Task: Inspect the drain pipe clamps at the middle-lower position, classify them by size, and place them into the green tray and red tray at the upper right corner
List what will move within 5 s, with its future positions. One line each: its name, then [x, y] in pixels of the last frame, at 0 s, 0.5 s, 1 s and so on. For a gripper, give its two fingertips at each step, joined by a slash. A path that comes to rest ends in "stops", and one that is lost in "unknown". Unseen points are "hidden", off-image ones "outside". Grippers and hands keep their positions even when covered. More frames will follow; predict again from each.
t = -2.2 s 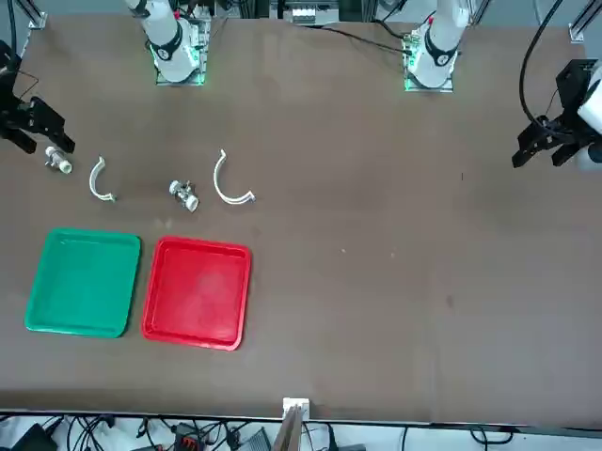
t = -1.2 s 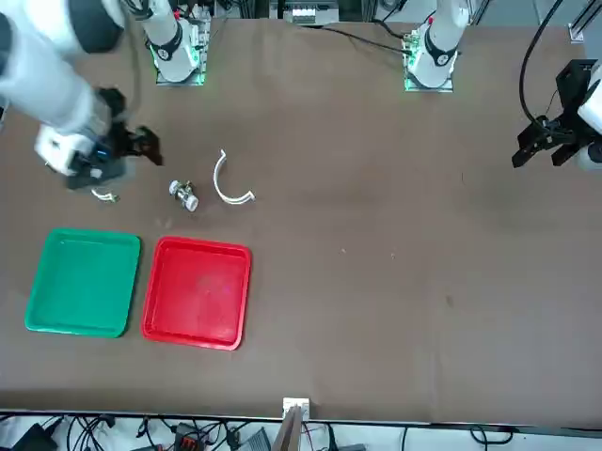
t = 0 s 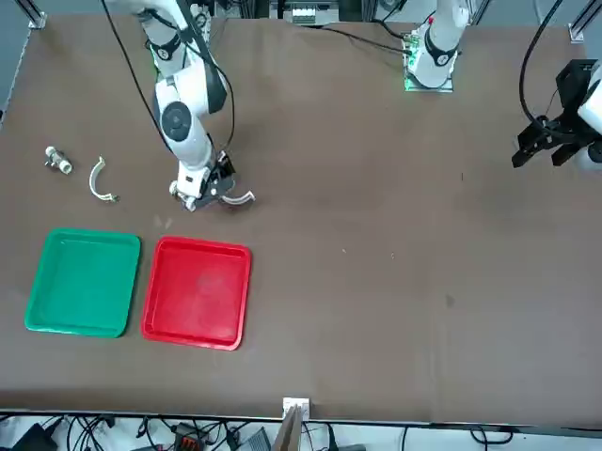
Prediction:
large white curved pipe clamp: [232, 179] [232, 179] [231, 182] [227, 190] [224, 197] [201, 246] [184, 283] [187, 289] stops
left gripper: [229, 179]/[214, 185] [224, 182]/[215, 186] [221, 186]/[214, 189] [219, 189]/[212, 192] [216, 192]/[210, 195] [190, 237]/[184, 241] [172, 272]/[167, 276] [178, 279]/[173, 284] [160, 268]/[151, 273] [118, 231]/[108, 237] [102, 197]/[92, 203]

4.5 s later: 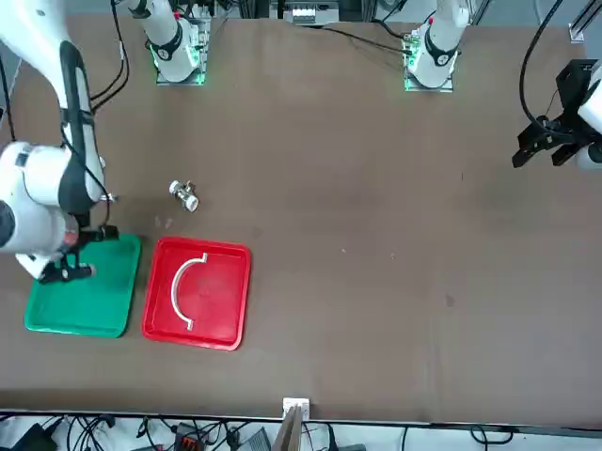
small white curved pipe clamp: [102, 179] [102, 179] [102, 179] [102, 179] [101, 180] [92, 185] [68, 205] [70, 247] [85, 267] stops
left gripper: [118, 231]/[108, 237] [102, 197]/[92, 203] [101, 182]/[91, 187] [100, 179]/[89, 184] [95, 179]/[89, 183] [85, 185]/[80, 188] [62, 206]/[56, 210] [64, 247]/[58, 251] [78, 267]/[73, 271] [78, 274]/[70, 279] [73, 255]/[55, 261]

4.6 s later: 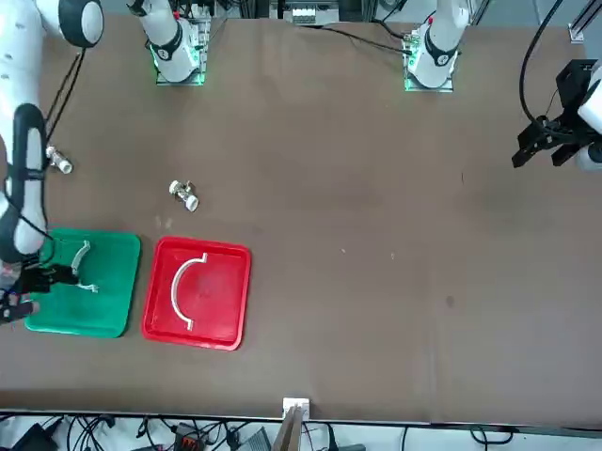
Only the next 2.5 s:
left gripper: [78, 275]/[69, 281] [71, 249]/[50, 254] [64, 222]/[32, 228] [64, 194]/[22, 199] [81, 163]/[40, 165] [89, 142]/[51, 145]

